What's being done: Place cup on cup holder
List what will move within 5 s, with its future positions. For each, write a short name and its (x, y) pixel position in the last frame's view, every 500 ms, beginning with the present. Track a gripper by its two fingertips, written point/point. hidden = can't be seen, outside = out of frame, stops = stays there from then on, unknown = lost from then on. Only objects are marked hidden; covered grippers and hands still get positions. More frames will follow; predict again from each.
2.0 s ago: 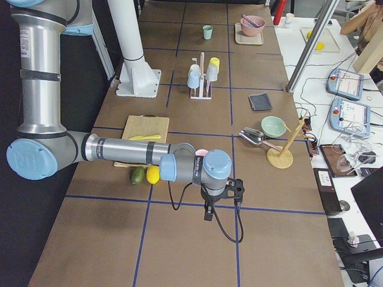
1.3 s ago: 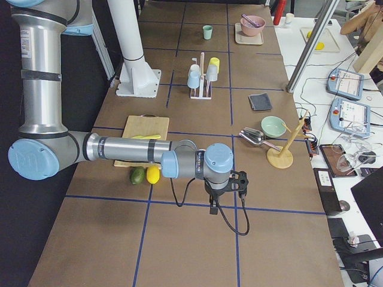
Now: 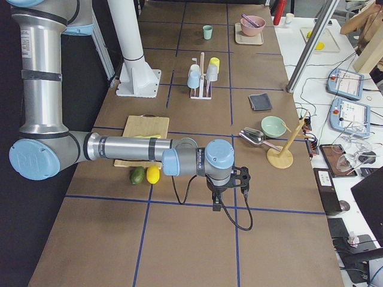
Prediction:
robot's left gripper: outside/(213, 1) outside (222, 1)/(219, 5) (226, 10)/(223, 16) (221, 21)/(218, 26) (219, 24)/(215, 29) (215, 27)/(211, 33) (213, 29)/(210, 35) (211, 30)/(207, 37) (208, 31)/(205, 37) (206, 31)/(203, 37)
robot's right gripper: (217, 185)/(217, 206) (217, 185)/(217, 206) (222, 173)/(224, 193) (221, 154)/(228, 171) (217, 138)/(226, 150) (207, 138)/(218, 147) (207, 140)/(219, 149) (207, 141)/(216, 153) (208, 145)/(217, 156) (203, 148)/(213, 158) (199, 151)/(211, 162)

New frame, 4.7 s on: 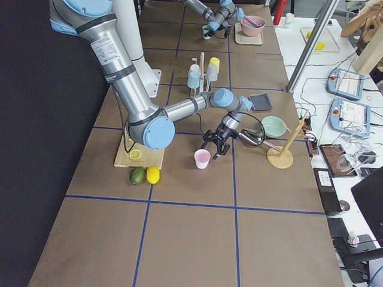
pink cup: (202, 159) (202, 159) (201, 158) (201, 158) (201, 159) (201, 159) (205, 148) (211, 130) (218, 112) (221, 95) (220, 79)
mint green cup: (208, 32) (206, 32) (207, 31) (211, 26) (217, 23) (226, 23) (229, 20) (229, 16) (228, 11) (221, 13) (207, 21)
robot's left gripper: (207, 31)/(204, 37) (205, 31)/(203, 37) (204, 32)/(202, 36) (208, 27)/(206, 31) (216, 22)/(213, 25) (228, 25)/(222, 27) (235, 24)/(228, 26) (238, 20)/(229, 23) (235, 12)/(226, 15) (227, 13)/(217, 16) (213, 20)/(203, 22)
robot's right gripper: (202, 149)/(213, 159) (197, 152)/(209, 162) (195, 155)/(208, 164) (195, 156)/(208, 166) (194, 157)/(207, 166) (194, 158)/(205, 165) (195, 156)/(206, 163) (203, 135)/(213, 141) (214, 108)/(224, 114) (223, 76)/(234, 81) (219, 71)/(230, 73)

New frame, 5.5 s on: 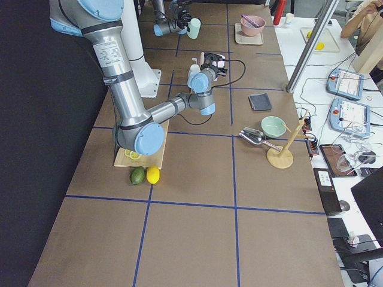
pink cup: (220, 62) (217, 62) (215, 62) (215, 63) (215, 64) (214, 65) (214, 65) (213, 68) (213, 73) (212, 79) (212, 80)
mint green cup: (194, 28) (194, 38) (194, 48) (195, 49) (195, 50) (196, 51) (197, 53) (196, 55) (195, 58) (194, 61) (194, 62)
robot's left gripper: (199, 32)/(189, 34) (199, 42)/(190, 45) (200, 49)/(191, 51) (201, 50)/(192, 53) (201, 51)/(192, 53) (202, 52)/(193, 54) (202, 54)/(194, 56) (203, 54)/(194, 57) (204, 53)/(192, 57) (206, 46)/(194, 50) (215, 38)/(203, 43)
robot's right gripper: (213, 63)/(223, 66) (215, 61)/(225, 64) (211, 63)/(220, 67) (210, 64)/(219, 68) (210, 66)/(220, 70) (210, 67)/(220, 71) (210, 67)/(219, 71) (207, 67)/(219, 73) (207, 65)/(219, 72) (212, 62)/(223, 72) (221, 92)/(231, 104)

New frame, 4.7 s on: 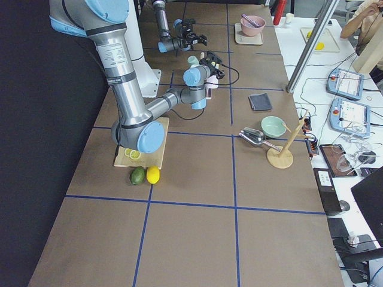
robot's left gripper: (209, 43)/(196, 47) (218, 37)/(206, 43) (229, 29)/(218, 35) (230, 23)/(220, 29) (227, 20)/(219, 25) (221, 17)/(217, 23) (219, 15)/(217, 21) (218, 5)/(218, 9) outside stops
robot's right gripper: (215, 69)/(226, 79) (223, 100)/(231, 113) (213, 133)/(213, 151) (191, 173)/(186, 194) (176, 192)/(175, 215) (183, 194)/(183, 216) (185, 194)/(183, 217) (199, 188)/(197, 209) (201, 186)/(200, 207) (201, 186)/(200, 207) (202, 180)/(200, 201)

